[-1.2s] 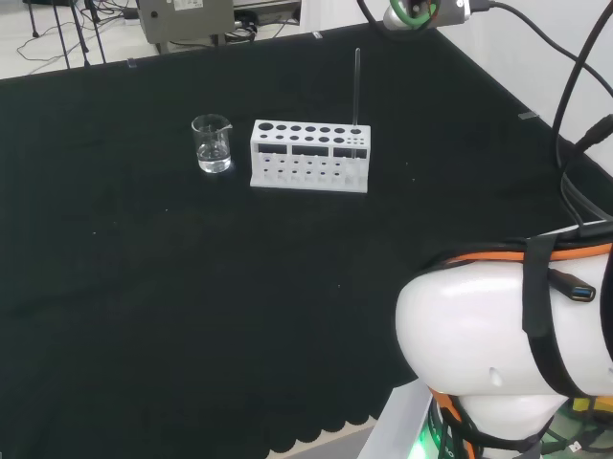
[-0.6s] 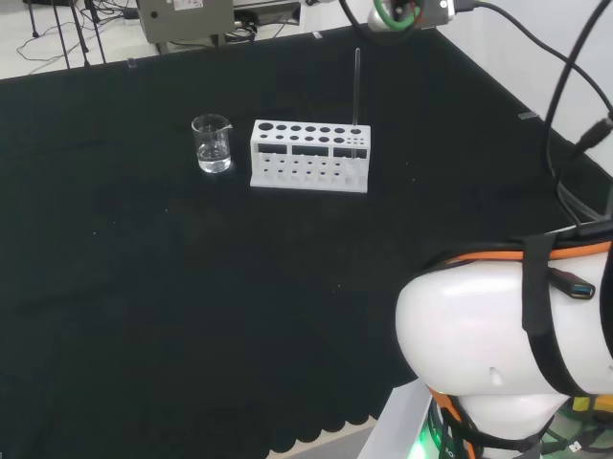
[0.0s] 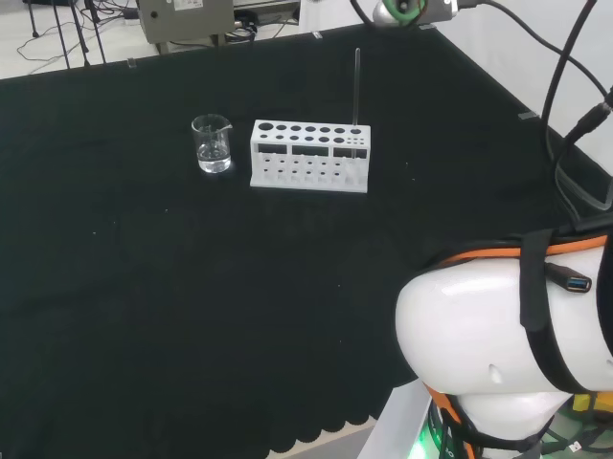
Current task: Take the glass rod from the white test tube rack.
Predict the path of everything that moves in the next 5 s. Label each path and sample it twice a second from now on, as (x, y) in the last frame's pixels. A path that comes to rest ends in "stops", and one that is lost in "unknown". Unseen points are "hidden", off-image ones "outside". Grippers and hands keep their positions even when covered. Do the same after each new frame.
robot's hand: outside outside outside outside outside outside outside (339, 0) (330, 15) (325, 29) (329, 44)

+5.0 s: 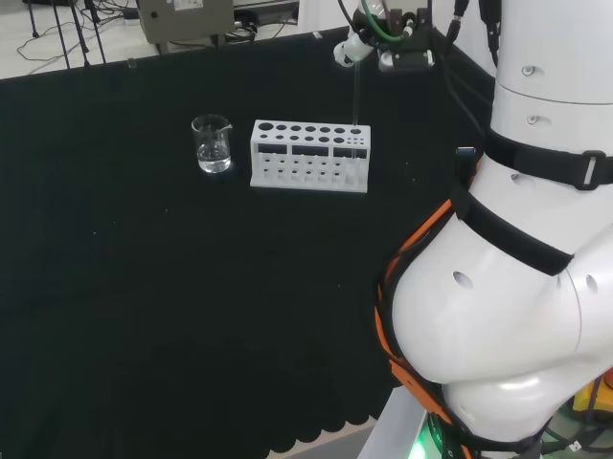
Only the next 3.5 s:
clear glass rod: (356, 110) (356, 110) (356, 110) (356, 110) (352, 107) (350, 91) (348, 68) (348, 54)
robot's hand: (329, 44) (332, 48) (330, 50) (337, 61) (340, 65) (333, 53) (329, 37) (334, 19)

